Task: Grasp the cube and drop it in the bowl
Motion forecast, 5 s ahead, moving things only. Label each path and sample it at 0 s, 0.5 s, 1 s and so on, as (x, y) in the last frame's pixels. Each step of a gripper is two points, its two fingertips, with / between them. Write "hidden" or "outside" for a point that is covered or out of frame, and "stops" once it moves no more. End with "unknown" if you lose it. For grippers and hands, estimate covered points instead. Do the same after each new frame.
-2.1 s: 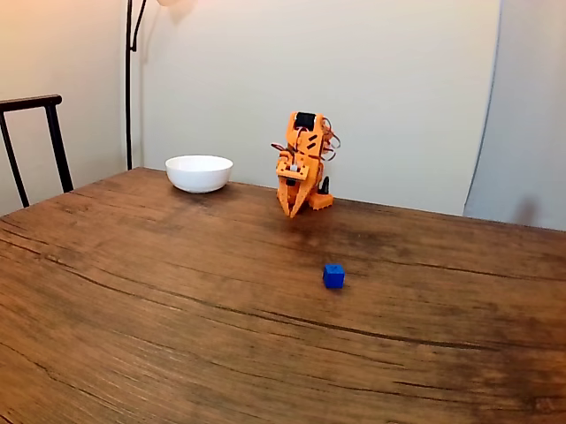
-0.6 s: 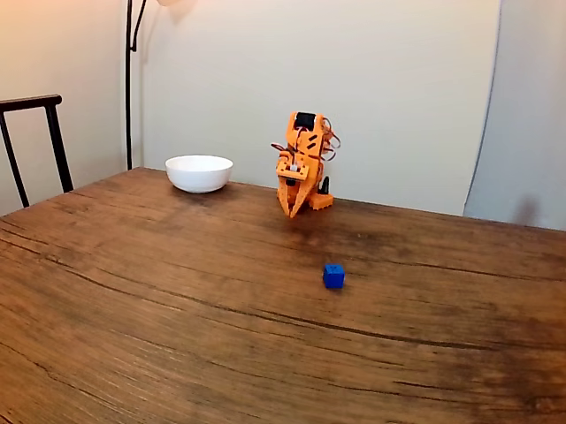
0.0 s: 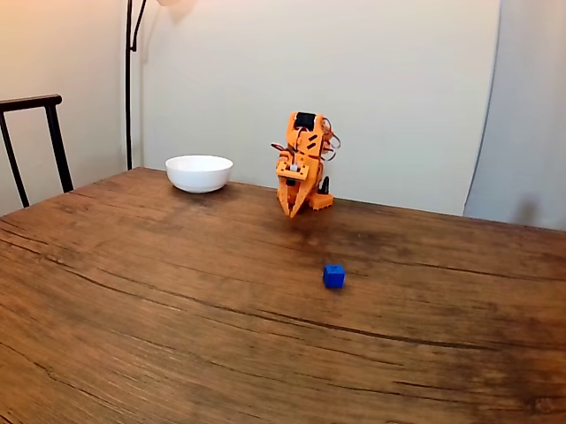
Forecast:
gripper: (285, 213)/(285, 213) (293, 213)/(293, 213) (311, 174)/(311, 174) (309, 155)/(309, 155) (305, 168)/(305, 168) (309, 198)/(309, 198) (326, 229)/(326, 229) (350, 249)/(392, 245) (368, 264)/(420, 256) (367, 267)/(415, 260) (363, 269)/(401, 265)

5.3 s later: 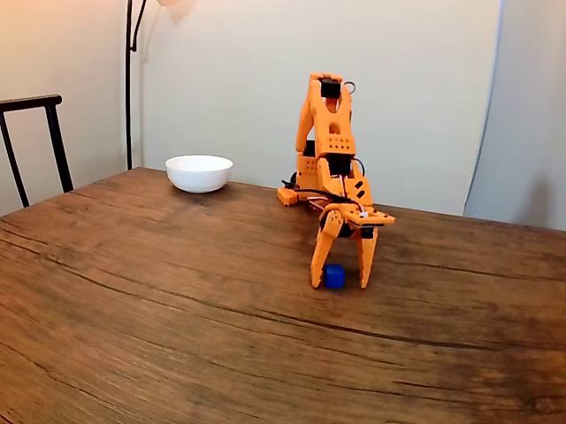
blue cube: (333, 276) (340, 276) (352, 276) (350, 269) (336, 238) (299, 172) (269, 131) (253, 119) (237, 122) (222, 142) hidden
gripper: (364, 284)/(400, 280) (364, 288)/(395, 284) (363, 288)/(376, 287) (363, 288)/(374, 287) (347, 246)/(359, 245) (304, 180)/(315, 179) (268, 133)/(276, 131) (244, 116)/(247, 114) (227, 116)/(226, 113) (211, 141)/(208, 139) (211, 142)/(206, 138)

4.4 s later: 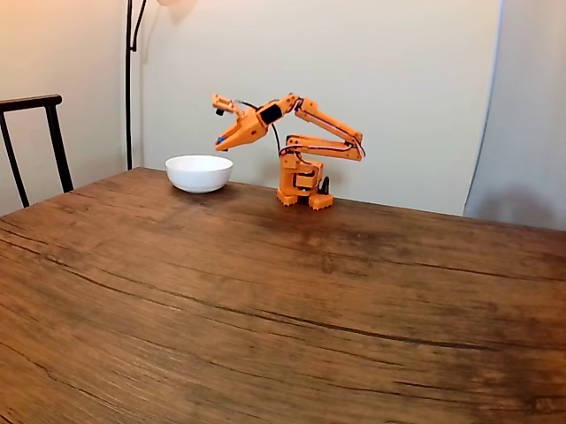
gripper: (213, 138)/(210, 136) (211, 142)/(207, 139) (211, 142)/(206, 139) (216, 132)/(216, 132) (249, 127)/(250, 127) (282, 156)/(282, 156) (279, 179)/(279, 179) (292, 192)/(292, 192) (291, 198)/(291, 198) (296, 208)/(296, 208) (296, 215)/(296, 215)

